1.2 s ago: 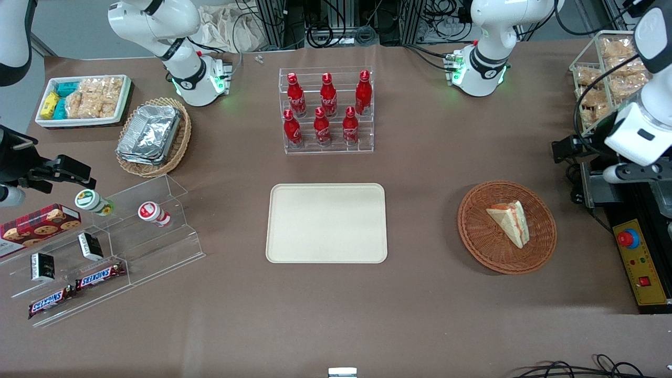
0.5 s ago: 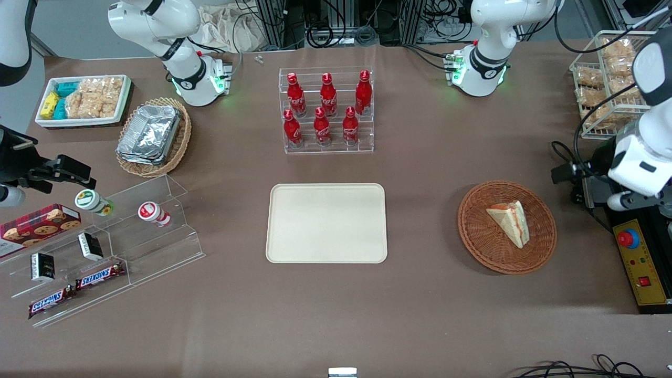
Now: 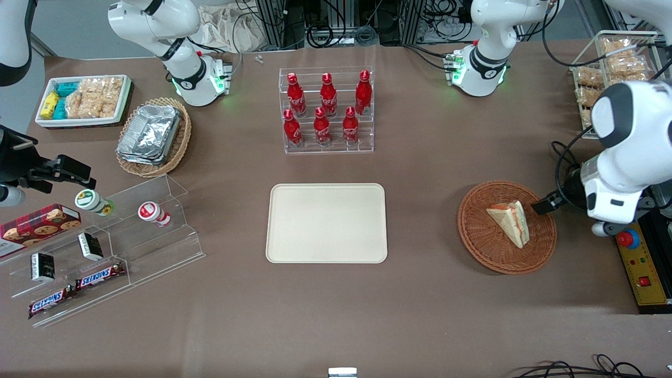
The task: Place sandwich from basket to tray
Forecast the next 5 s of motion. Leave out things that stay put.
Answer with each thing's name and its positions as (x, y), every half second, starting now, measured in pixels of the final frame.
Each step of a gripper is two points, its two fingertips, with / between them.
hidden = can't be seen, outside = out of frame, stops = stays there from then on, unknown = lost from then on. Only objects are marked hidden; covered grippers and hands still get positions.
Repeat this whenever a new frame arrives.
wrapped triangular sandwich: (510, 222) (510, 222) (510, 222) (510, 222) (522, 219) (559, 201) hidden hidden hidden hidden (362, 218)
gripper: (538, 213)/(565, 195) (519, 228)/(543, 211) (511, 228)/(534, 211) (503, 223)/(524, 208) (510, 221)/(519, 215) (557, 196)/(563, 192) (488, 181)/(496, 180) (396, 207)/(402, 206) (364, 210)/(370, 210) (358, 211)/(372, 211) (381, 227)/(411, 220)

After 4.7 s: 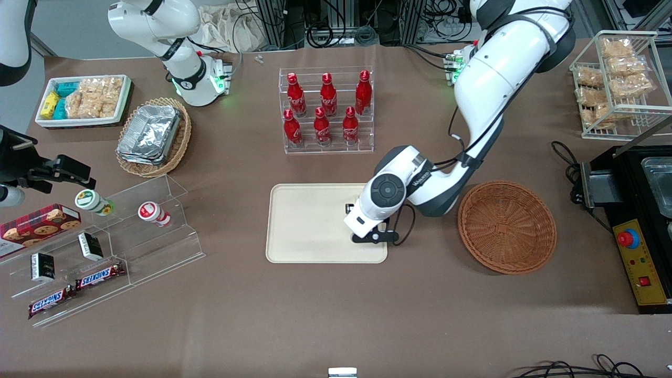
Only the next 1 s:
gripper: (356, 217)/(379, 215) (424, 231)/(457, 219) (490, 205)/(527, 195)

